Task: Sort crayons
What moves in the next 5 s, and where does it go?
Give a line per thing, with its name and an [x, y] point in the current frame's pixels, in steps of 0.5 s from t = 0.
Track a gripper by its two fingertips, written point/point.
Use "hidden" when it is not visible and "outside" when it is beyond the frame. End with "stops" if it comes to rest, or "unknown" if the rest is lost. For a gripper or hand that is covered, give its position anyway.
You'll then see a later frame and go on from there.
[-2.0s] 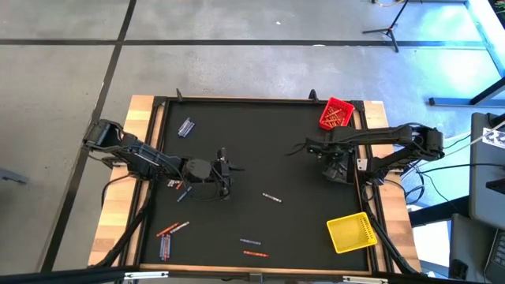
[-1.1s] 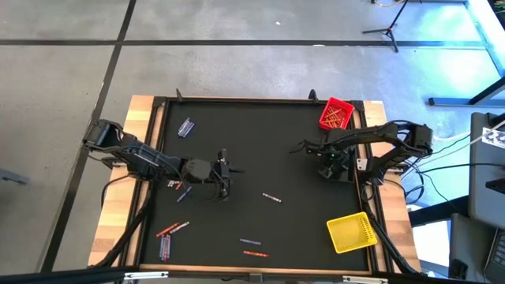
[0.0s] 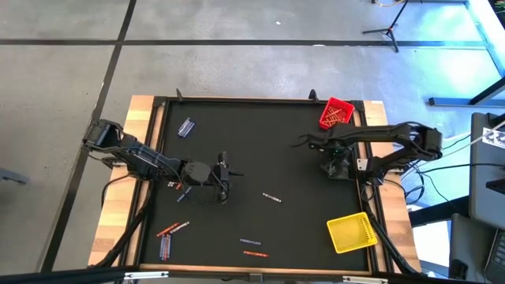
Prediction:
gray-wrapped crayon: [272, 197] [272, 197] [272, 197] [272, 197] [272, 197] [272, 197] [272, 197] [272, 197] [273, 210] [264, 215] [259, 218]
left gripper: [244, 174]/[244, 176] [244, 174]/[244, 176] [244, 174]/[244, 176] [244, 185]/[244, 187] [243, 191]/[243, 193] [243, 192]/[243, 193] [242, 192]/[242, 197] stops
right gripper: [334, 162]/[337, 163] [334, 163]/[337, 163] [332, 170]/[335, 168] [332, 204]/[334, 202] [342, 227]/[344, 225] [342, 234]/[345, 227] [315, 216]/[317, 207] [284, 196]/[284, 186] [267, 207]/[269, 198] [266, 211]/[265, 203] [259, 218]/[259, 210]

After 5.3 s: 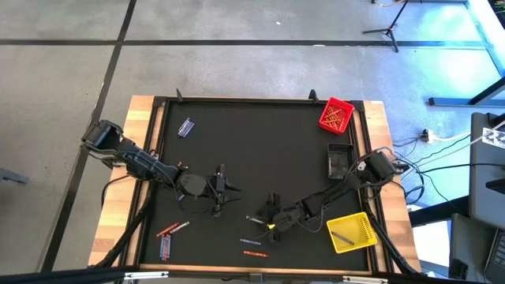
gray-wrapped crayon: [256, 220] [256, 217] [267, 219] [279, 221] [300, 221] [329, 222] hidden hidden [334, 170] [332, 160] hidden
right gripper: [256, 222]/[256, 214] [256, 219]/[256, 215] [268, 220]/[268, 217] [280, 222]/[280, 219] [302, 222]/[302, 219] [332, 223]/[332, 220] [350, 222]/[352, 219] [344, 197]/[346, 195] [334, 173]/[337, 171] [331, 163]/[336, 161] [323, 170]/[330, 164]

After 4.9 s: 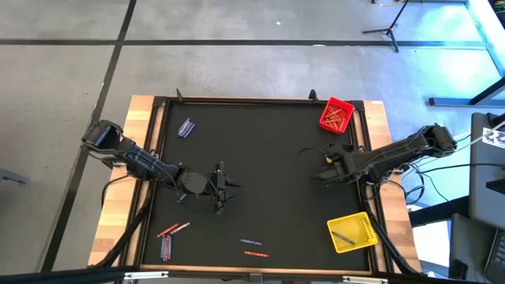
blue crayon: [250, 241] [250, 241] [250, 241] [250, 241] [250, 240] [253, 237] [266, 231] hidden hidden hidden hidden
left gripper: [241, 185]/[241, 195] [239, 196]/[238, 205] [234, 207]/[233, 216] [234, 209]/[232, 218] [234, 209]/[232, 217] [234, 208]/[232, 217] [234, 208]/[232, 217] [235, 207]/[233, 214] [235, 206]/[234, 209] stops
right gripper: [330, 165]/[339, 161] [295, 192]/[297, 183] [263, 228]/[263, 219] [251, 245]/[251, 237] [251, 242]/[251, 237] [254, 239]/[254, 235] [267, 232]/[267, 229] [294, 230]/[294, 227] [329, 231]/[330, 229] [349, 233]/[351, 230] [347, 234]/[350, 231]

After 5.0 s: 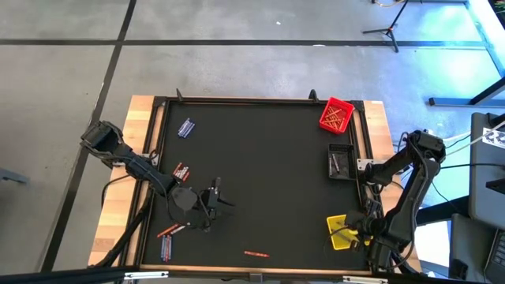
left gripper: [235, 205]/[235, 207] [235, 205]/[235, 207] [235, 205]/[235, 207] [236, 206]/[234, 212] [236, 206]/[233, 216] [235, 209]/[232, 218] [234, 213]/[231, 222] [232, 216]/[229, 225] stops
right gripper: [347, 234]/[350, 231] [337, 233]/[339, 226] [315, 232]/[316, 222] [291, 235]/[291, 225] [272, 242]/[272, 232] [263, 247]/[263, 237] [262, 250]/[261, 241] [260, 253]/[259, 245] [258, 255]/[258, 249] [259, 251]/[259, 247] [261, 247]/[261, 244]

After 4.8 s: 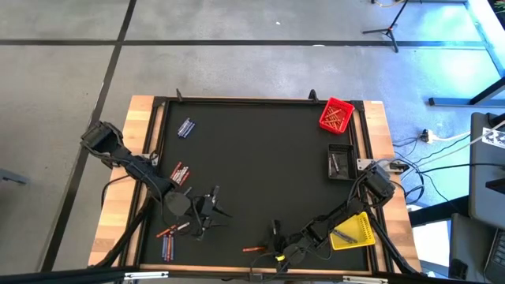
orange crayon: [255, 248] [261, 241] [271, 237] [287, 216] [306, 190] [324, 163] [330, 150] [334, 170] [329, 163] [325, 156] hidden
left gripper: [232, 217]/[229, 226] [232, 217]/[229, 226] [232, 216]/[230, 225] [238, 202]/[236, 211] [243, 185]/[242, 195] [245, 177]/[245, 187] [245, 166]/[246, 176] [246, 166]/[247, 175] [246, 172]/[246, 181] [246, 178]/[246, 187] [245, 181]/[245, 191]
right gripper: [259, 250]/[259, 247] [265, 243]/[265, 240] [275, 238]/[275, 235] [291, 218]/[291, 215] [309, 193]/[310, 190] [326, 167]/[328, 165] [331, 154]/[333, 151] [334, 174]/[337, 172] [329, 167]/[333, 165] [325, 160]/[328, 159] [325, 138]/[329, 138]

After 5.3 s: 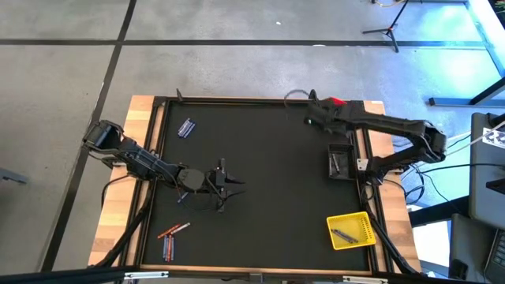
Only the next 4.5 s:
left gripper: [245, 182]/[245, 192] [245, 183]/[245, 192] [243, 181]/[243, 191] [242, 179]/[241, 189] [237, 175]/[235, 185] [220, 165]/[217, 172] [204, 155]/[198, 160] [197, 138]/[191, 142] [190, 129]/[184, 133] [188, 128]/[182, 133]
right gripper: [327, 119]/[331, 120] [330, 119]/[335, 121] [314, 127]/[319, 125] [298, 134]/[302, 129] [283, 142]/[287, 134] [275, 151]/[278, 142] [267, 160]/[268, 151] stops

